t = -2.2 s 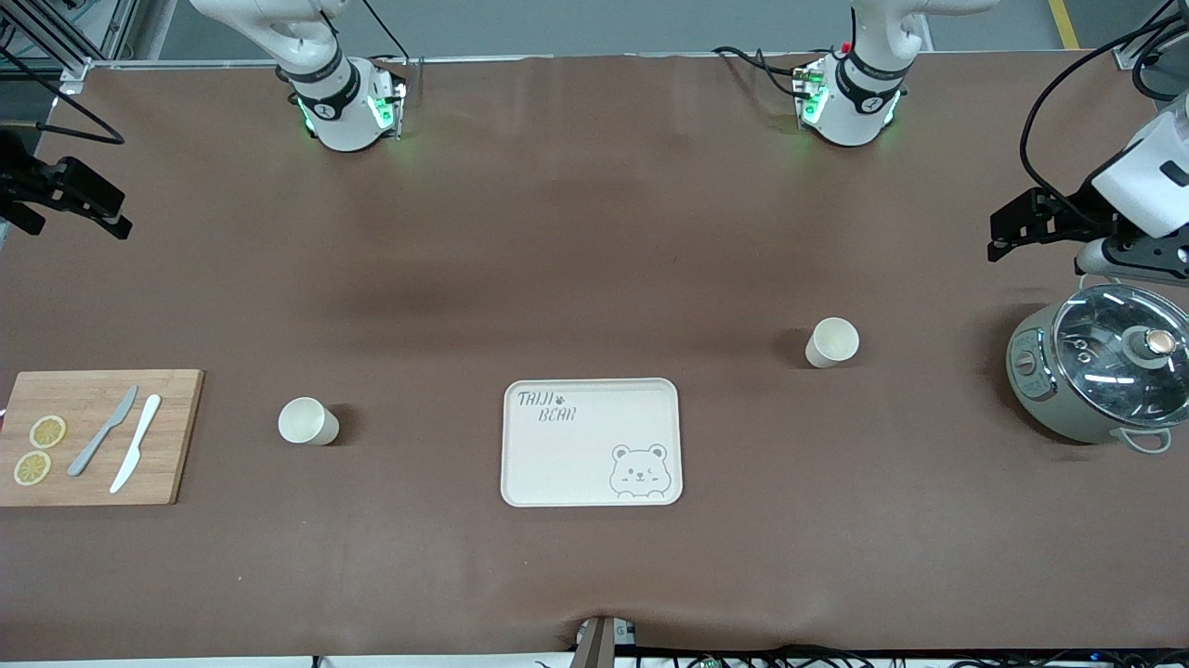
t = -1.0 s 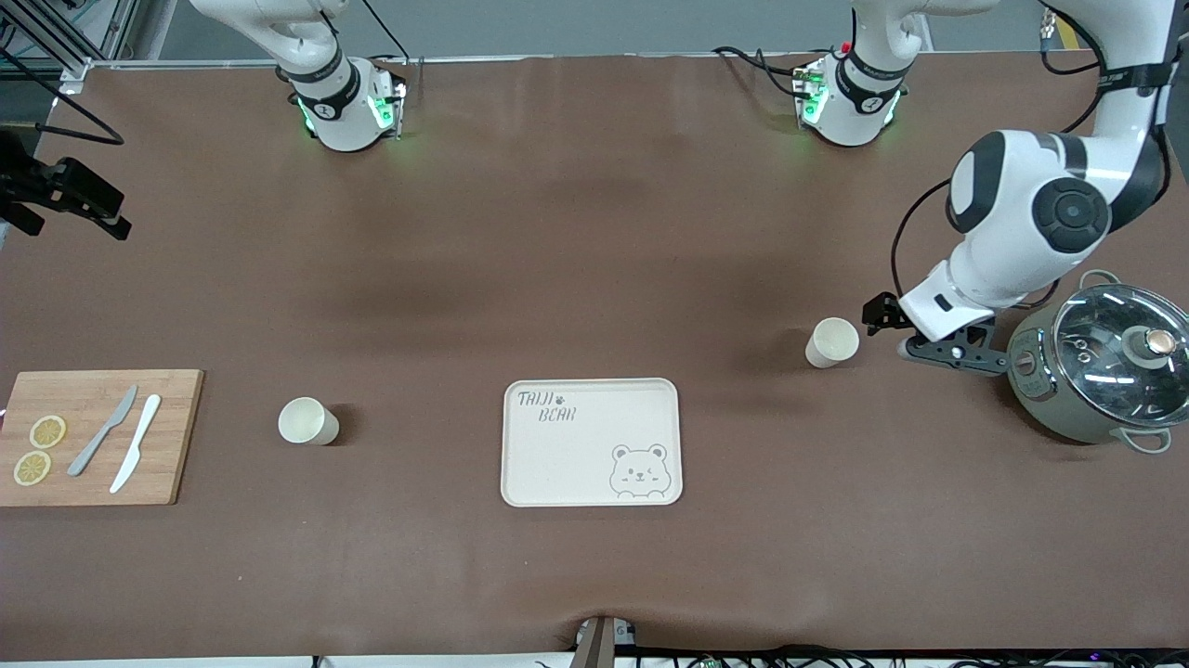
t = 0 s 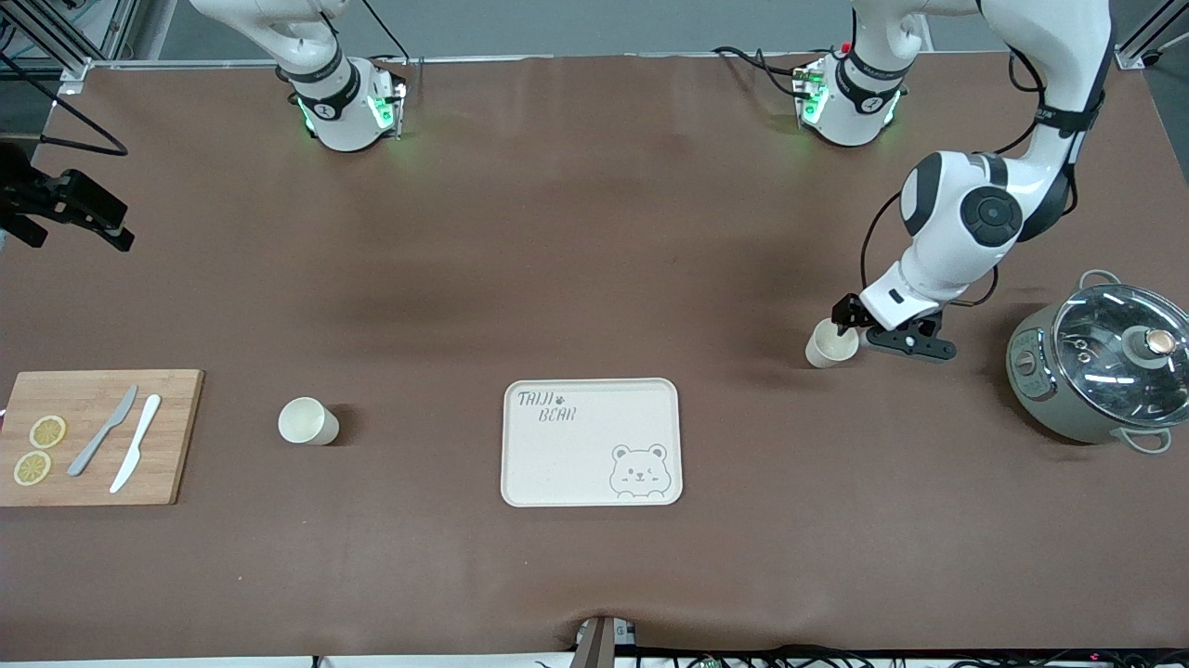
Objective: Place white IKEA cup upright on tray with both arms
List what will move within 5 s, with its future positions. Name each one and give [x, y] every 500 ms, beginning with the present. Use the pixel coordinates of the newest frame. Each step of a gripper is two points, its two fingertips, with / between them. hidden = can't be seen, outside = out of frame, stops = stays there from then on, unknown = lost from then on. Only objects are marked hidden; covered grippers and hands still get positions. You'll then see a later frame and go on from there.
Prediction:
white cup: [832, 341] [832, 341] [832, 341] [832, 343] [823, 354] [781, 367] [687, 384] hidden hidden hidden hidden
robot's left gripper: [841, 332]/[893, 343] [829, 344]/[878, 355] [827, 345]/[875, 355] [839, 351]/[858, 355] [844, 367]/[846, 367] [802, 370]/[804, 370] [692, 384]/[694, 383] [657, 404]/[660, 404] [650, 416]/[652, 415] stops
robot's right gripper: [48, 241]/[127, 244] [70, 279]/[148, 280] [134, 385]/[202, 383] [170, 421]/[228, 419] [203, 427]/[257, 424] [224, 420]/[276, 416] [238, 422]/[289, 418] [251, 421]/[301, 417] [254, 422]/[303, 417] [268, 423]/[298, 419] [285, 423]/[288, 422]

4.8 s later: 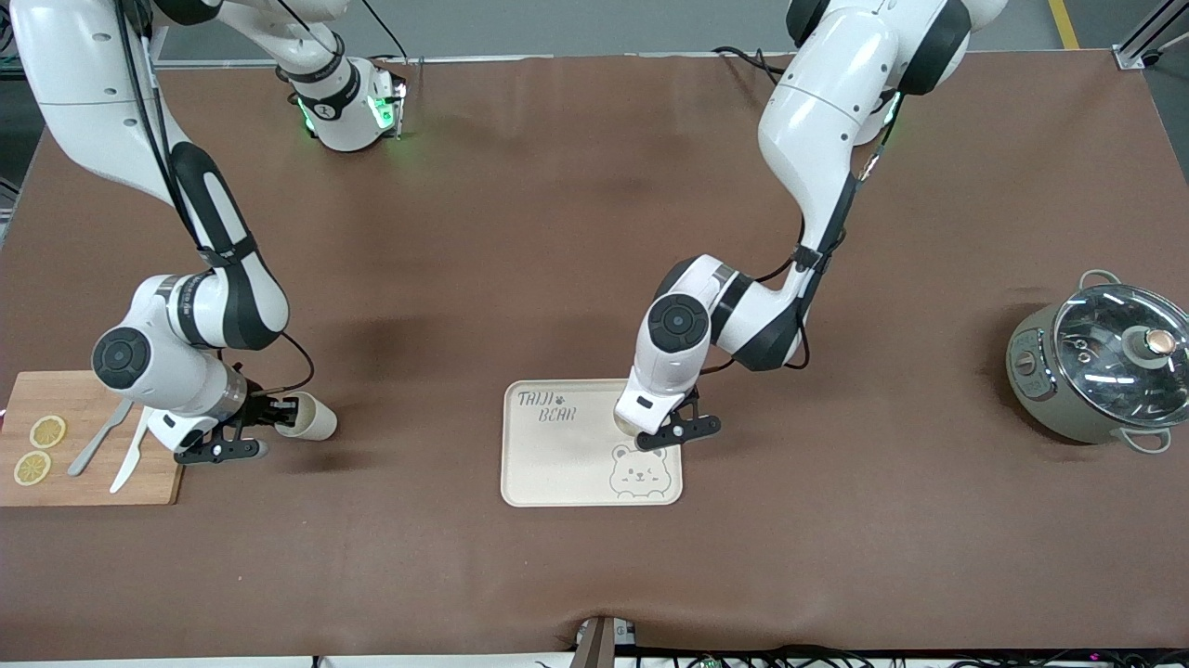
white cup: [307, 417] [305, 418] [311, 419] [414, 404] [503, 400] [535, 411] [539, 423] stops
robot's left gripper: [651, 415]/[653, 415] [636, 417]/[666, 408] [690, 417]/[746, 402] [834, 438]/[898, 440] [916, 432]/[982, 438] [1075, 289]/[1154, 297] [991, 302]/[1067, 313] [962, 290]/[1037, 304] [963, 280]/[1038, 294] [967, 275]/[1045, 288] [962, 270]/[1039, 284]
robot's right gripper: [279, 422]/[292, 421] [285, 423]/[288, 423] [292, 423]/[294, 423] [376, 406]/[379, 407] [504, 390]/[506, 391] [519, 409]/[521, 410] [523, 420]/[525, 421] [528, 420]/[530, 420] [512, 422]/[537, 430] [466, 382]/[520, 400] [355, 294]/[421, 310]

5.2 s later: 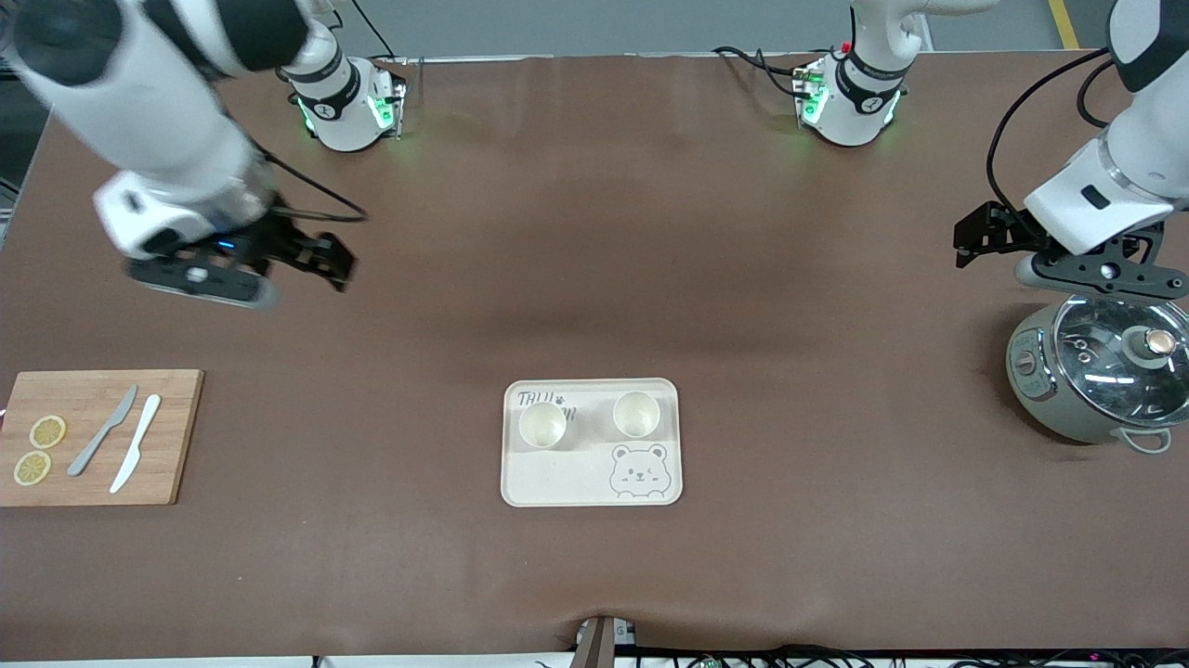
robot's right gripper: [271, 271]/[341, 284] [90, 263]/[163, 268] [94, 269]/[166, 275] [74, 261]/[146, 271] [10, 245]/[88, 256] [14, 246]/[93, 255] [14, 246]/[94, 255] [18, 247]/[99, 256] [21, 250]/[101, 259] [15, 256]/[96, 265] outside/[69, 267]

